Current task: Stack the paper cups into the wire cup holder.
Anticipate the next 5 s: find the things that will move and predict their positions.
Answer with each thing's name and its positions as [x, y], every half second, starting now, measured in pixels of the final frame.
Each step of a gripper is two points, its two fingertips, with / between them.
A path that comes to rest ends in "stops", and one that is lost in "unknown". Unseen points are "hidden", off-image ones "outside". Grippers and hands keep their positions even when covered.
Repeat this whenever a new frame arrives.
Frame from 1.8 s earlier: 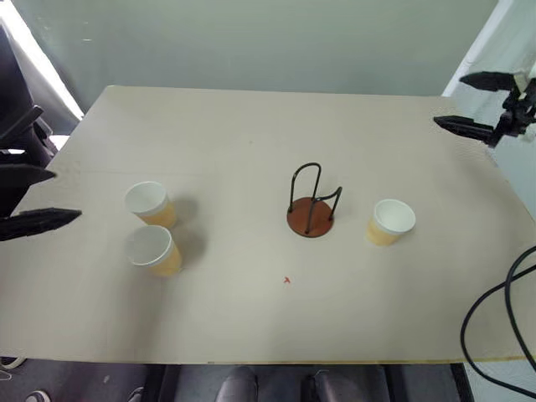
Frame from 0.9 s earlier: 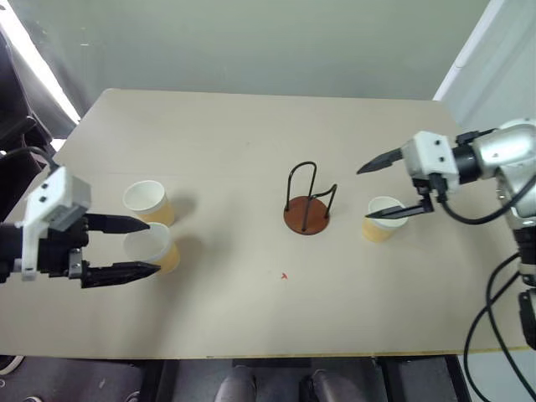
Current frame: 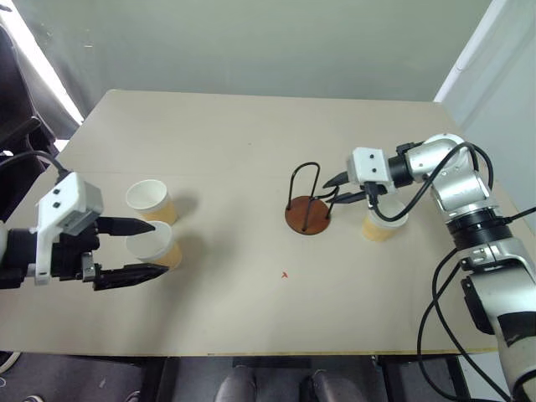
wire cup holder with wooden base: [309, 203] [308, 239] [297, 256] [286, 260] stops
yellow paper cup: [384, 219] [384, 219] hidden hidden [384, 219] [384, 219] [383, 217] [373, 196] [327, 201] [301, 222] [295, 238]
left gripper: [156, 228]/[169, 268] [161, 224]/[173, 264] [172, 224]/[182, 265] [182, 227]/[189, 268] [186, 230]/[190, 272] [191, 231]/[194, 272] [193, 232]/[195, 273] [191, 232]/[193, 274] [194, 233]/[195, 276] [196, 231]/[196, 276] [188, 232]/[187, 277]
right gripper: [322, 188]/[325, 201] [321, 228]/[326, 236] [309, 250]/[313, 256] [302, 242]/[307, 256] [337, 196]/[342, 222] [358, 203]/[362, 226] [374, 212]/[375, 226] [376, 201]/[371, 209] [340, 202]/[333, 216] [313, 224]/[308, 238] [324, 216]/[328, 239]

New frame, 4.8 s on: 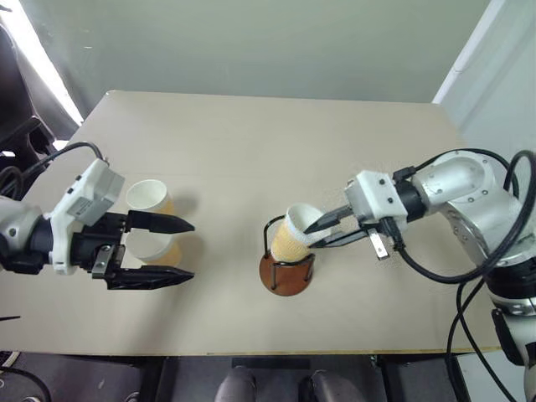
wire cup holder with wooden base: [286, 260] [286, 260] [286, 260] [286, 260] [287, 260] [290, 262] [296, 263] stops
yellow paper cup: [296, 234] [292, 244] [287, 253] [287, 256] [289, 256] [292, 258] [298, 260] stops
yellow paper cup: [155, 245] [154, 246] [153, 247] [157, 245] [206, 197] [281, 158] [304, 208] [307, 227] [305, 244] [304, 253] [303, 253]
yellow paper cup: [151, 203] [151, 203] [151, 203] [151, 203] [151, 204] [152, 205] [159, 204] [163, 203] stops
left gripper: [196, 229]/[195, 275] [175, 236]/[175, 281] [155, 244]/[154, 287] [159, 247]/[161, 276] [199, 198]/[209, 212] [267, 157]/[277, 176] [293, 208]/[296, 224] [296, 229]/[297, 243] [309, 232]/[284, 254] [274, 214]/[245, 246] [199, 186]/[189, 224]
right gripper: [303, 233]/[307, 247] [355, 191]/[360, 226] [406, 150]/[412, 204] [409, 144]/[414, 202] [412, 145]/[413, 203] [431, 148]/[423, 207] [445, 159]/[431, 221] [449, 170]/[430, 231] [451, 172]/[431, 232] [447, 170]/[429, 228] [437, 168]/[423, 223]

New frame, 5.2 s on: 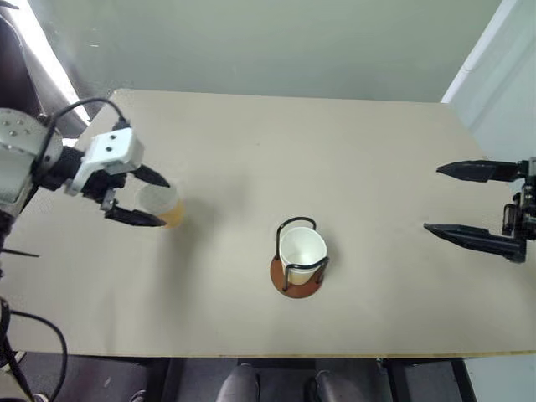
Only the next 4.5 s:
yellow paper cup: [163, 203] [163, 203] [185, 192] [240, 162] [301, 180] [332, 207] [312, 225] [309, 248] [304, 248] [300, 248]
left gripper: [171, 186]/[167, 224] [167, 198]/[164, 233] [186, 191]/[186, 221] [230, 161]/[236, 180] [288, 177]/[293, 193] [318, 204]/[320, 221] [300, 224]/[299, 239] [304, 230]/[281, 250] [245, 240]/[229, 271] [186, 250]/[177, 291]
right gripper: [435, 170]/[423, 225] [432, 190]/[423, 244] [431, 196]/[423, 249] [432, 189]/[422, 243] [440, 185]/[426, 245] [456, 166]/[435, 237] [456, 178]/[435, 245] [457, 177]/[435, 244] [427, 197]/[420, 254] [397, 218]/[405, 264]

